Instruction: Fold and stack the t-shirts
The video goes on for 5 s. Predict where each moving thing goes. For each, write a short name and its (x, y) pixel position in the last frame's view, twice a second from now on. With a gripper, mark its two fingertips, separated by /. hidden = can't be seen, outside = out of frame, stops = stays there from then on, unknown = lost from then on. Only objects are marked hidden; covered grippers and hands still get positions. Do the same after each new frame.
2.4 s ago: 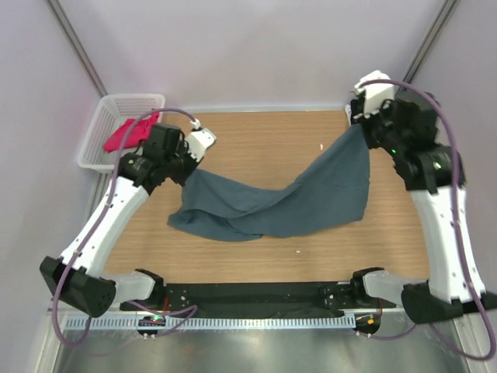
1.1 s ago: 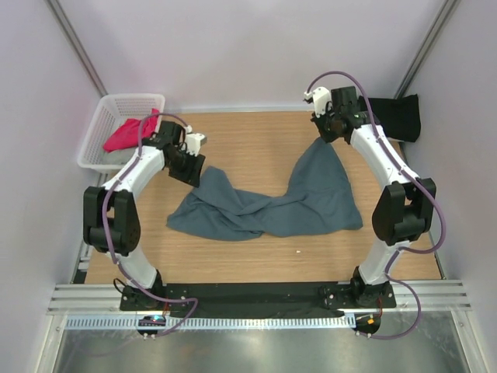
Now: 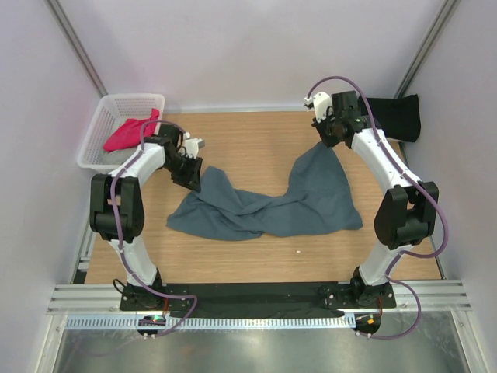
blue-grey t-shirt: (274, 205) (274, 205) (274, 205) (282, 189) (293, 191) (301, 202) (294, 202) (294, 203) (295, 203) (295, 202) (284, 184)
robot's left gripper: (194, 189)/(200, 190) (196, 188)/(198, 188) (197, 190)/(197, 190) (190, 140)/(190, 140) (179, 131)/(186, 135) (221, 150)/(232, 155) (259, 163)/(267, 165) (280, 170)/(287, 173) (285, 171)/(288, 173) (283, 164)/(283, 164) (260, 117)/(260, 117)
robot's right gripper: (324, 140)/(324, 140) (326, 140)/(326, 140) (330, 140)/(330, 140) (375, 112)/(375, 112) (418, 105)/(418, 105) (383, 138)/(383, 138) (385, 151)/(385, 151) (391, 157)/(391, 157) (394, 161)/(394, 161) (395, 165)/(395, 165) (408, 149)/(408, 149)

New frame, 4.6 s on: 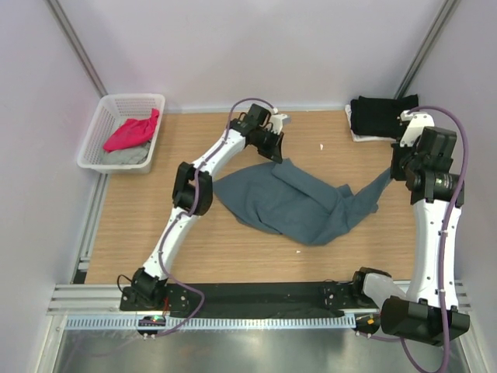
blue-grey t-shirt: (295, 201) (283, 181) (283, 165) (298, 177) (308, 194) (292, 209) (285, 198) (293, 181) (301, 165) (297, 163) (290, 125)
robot's left gripper: (282, 161)/(282, 161) (252, 111)/(252, 111) (190, 120)/(191, 120) (127, 120)/(127, 120) (125, 113)/(126, 113) (184, 141)/(184, 141) (182, 118)/(182, 118) (150, 112)/(151, 112) (126, 94)/(127, 95) (160, 88)/(161, 88) (132, 82)/(132, 82)
robot's right gripper: (395, 165)/(395, 165) (411, 146)/(411, 146) (444, 125)/(444, 125) outside outside (419, 96)/(420, 96) (388, 86)/(388, 86) (440, 83)/(441, 83) outside (464, 23)/(464, 23) (484, 31)/(485, 31)

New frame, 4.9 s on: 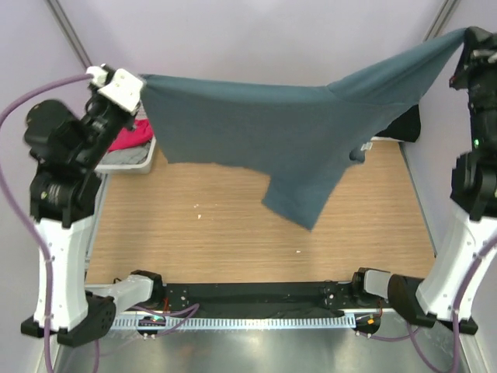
blue-grey t-shirt: (292, 121) (280, 145) (308, 172) (284, 182) (266, 189) (265, 191) (264, 197) (264, 201) stops
robot's left gripper: (140, 79)/(140, 79) (89, 83)/(89, 83) (141, 86)/(141, 86) (188, 123)/(188, 124) (192, 116)/(193, 116) (180, 113)/(180, 113) (178, 135)/(178, 135) (176, 153)/(176, 153) (173, 154)/(173, 154) (171, 166)/(172, 166) (163, 173)/(173, 177)
robot's right gripper: (474, 26)/(474, 26) outside outside (361, 92)/(361, 91) (341, 99)/(341, 99) (342, 107)/(342, 107) (348, 122)/(348, 122) (346, 144)/(346, 144) (347, 151)/(347, 151) (344, 165)/(344, 165) (334, 166)/(342, 163)

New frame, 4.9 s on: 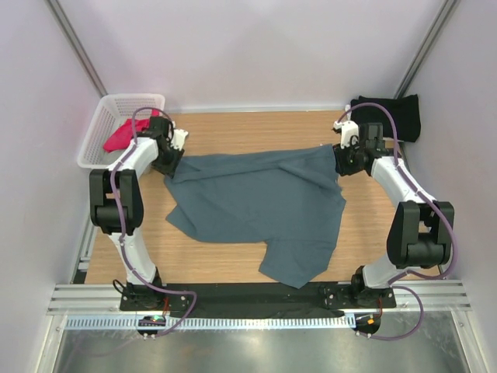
robot's left gripper: (166, 174)/(173, 176) (166, 152)/(179, 156) (177, 169)/(189, 172) (172, 174)/(184, 178) (172, 176)/(182, 180) (174, 179)/(180, 181) (177, 180)/(177, 180) (174, 180)/(180, 183) (172, 178)/(180, 181) (172, 172)/(180, 175) (175, 184)/(180, 185)
robot's right gripper: (336, 170)/(342, 168) (325, 151)/(332, 148) (308, 157)/(314, 155) (299, 163)/(305, 161) (300, 162)/(306, 160) (300, 164)/(304, 162) (301, 167)/(301, 167) (296, 175)/(296, 175) (290, 186)/(294, 183) (306, 166)/(311, 164) (313, 160)/(318, 159)

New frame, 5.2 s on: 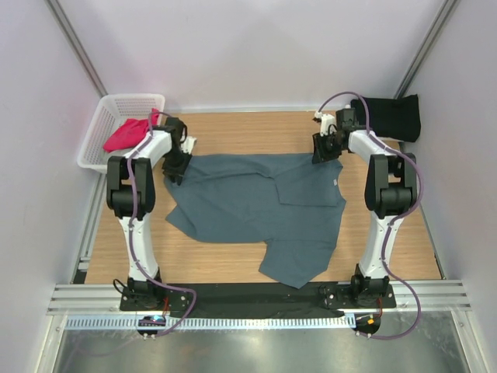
blue-grey t-shirt: (264, 207) (264, 203) (266, 190) (266, 187) stops
robot's left gripper: (175, 182)/(180, 184) (176, 174)/(181, 176) (179, 159)/(184, 161) (192, 138)/(199, 139) (211, 153)/(217, 154) (208, 175)/(214, 175) (194, 181)/(201, 182) (181, 198)/(188, 200) (180, 199)/(188, 200) (174, 212)/(182, 214) (171, 208)/(179, 210)
robot's right gripper: (313, 162)/(319, 161) (321, 160)/(327, 158) (324, 147)/(329, 146) (324, 145)/(330, 143) (308, 143)/(314, 141) (309, 148)/(315, 146) (309, 161)/(315, 159) (306, 159)/(312, 157) (306, 155)/(312, 153) (307, 147)/(313, 145) (308, 146)/(314, 144)

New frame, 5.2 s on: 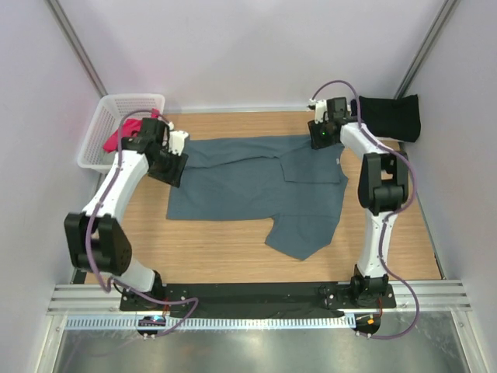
robot's left gripper: (168, 181)/(179, 185) (180, 178)/(191, 185) (183, 190)/(194, 197) (172, 211)/(181, 218) (156, 209)/(165, 215) (156, 205)/(165, 210) (161, 211)/(170, 214) (161, 215)/(170, 216) (162, 216)/(172, 217) (167, 219)/(172, 219) (172, 216)/(172, 216)
robot's right gripper: (313, 147)/(320, 144) (322, 177)/(328, 172) (324, 230)/(327, 221) (327, 247)/(326, 238) (315, 251)/(313, 242) (316, 258)/(314, 250) (315, 256)/(314, 249) (315, 249)/(315, 249) (313, 238)/(313, 237) (314, 237)/(314, 236) (315, 233)/(315, 233)

